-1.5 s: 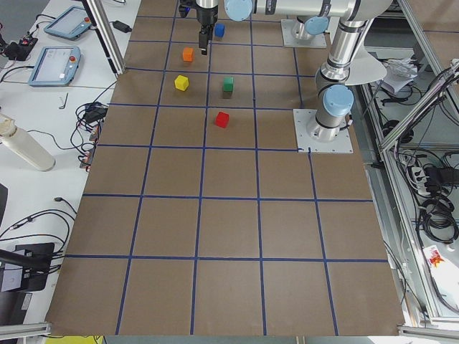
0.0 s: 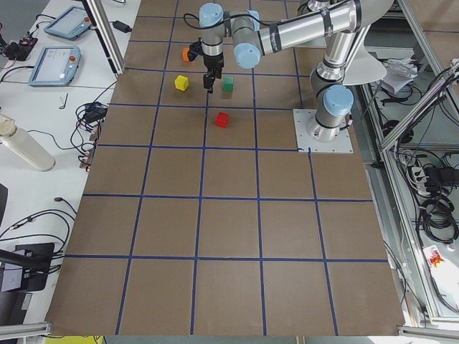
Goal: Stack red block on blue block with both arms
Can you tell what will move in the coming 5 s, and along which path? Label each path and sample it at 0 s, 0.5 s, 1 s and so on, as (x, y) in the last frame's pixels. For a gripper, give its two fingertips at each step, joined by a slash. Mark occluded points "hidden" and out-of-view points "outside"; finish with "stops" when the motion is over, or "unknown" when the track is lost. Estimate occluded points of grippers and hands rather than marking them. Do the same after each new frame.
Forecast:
red block: (222, 120) (222, 120) (222, 120) (222, 120) (220, 116) (208, 92) (215, 71) (221, 54) (223, 58) (225, 62) (227, 64)
robot's left gripper: (212, 98)/(220, 85) (219, 121)/(227, 108) (222, 125)/(230, 112) (221, 127)/(227, 113) (218, 121)/(221, 113) (207, 96)/(209, 88) (210, 66)/(212, 58) (222, 58)/(223, 51) (226, 60)/(227, 53) (227, 65)/(227, 58) (225, 66)/(226, 55)

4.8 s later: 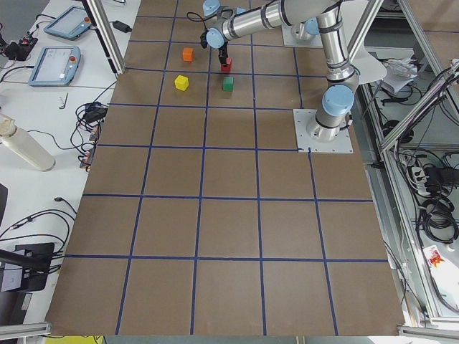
red block: (227, 64) (227, 64) (227, 64) (227, 64) (227, 64) (227, 64) (227, 64) (226, 63) (224, 52) (222, 41) (220, 32)
robot's left gripper: (226, 66)/(227, 59) (220, 61)/(221, 49) (207, 54)/(208, 40) (205, 48)/(206, 33) (205, 45)/(207, 29) (205, 45)/(207, 30) (206, 45)/(207, 30) (205, 50)/(207, 36) (209, 58)/(210, 43) stops
robot's right gripper: outside outside outside (222, 18)/(226, 8) (221, 55)/(226, 44) (227, 67)/(231, 56) (229, 69)/(232, 59) (230, 68)/(232, 62) (229, 67)/(231, 61) (227, 58)/(229, 51) (224, 33)/(226, 27)

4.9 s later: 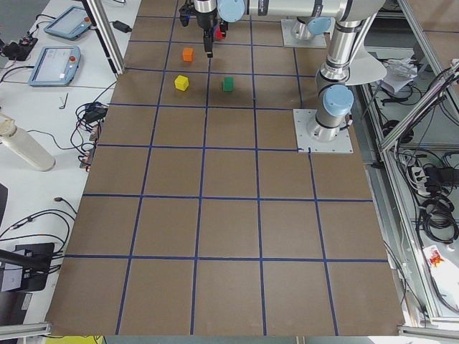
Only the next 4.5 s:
red block: (220, 32) hidden hidden (219, 21) stops
robot's right gripper: (225, 36)/(227, 30) (221, 21)/(223, 15) (221, 21)/(223, 16) (223, 24)/(225, 19) (223, 25)/(226, 19) (222, 24)/(225, 19) (219, 21)/(222, 13) (214, 4)/outside outside outside

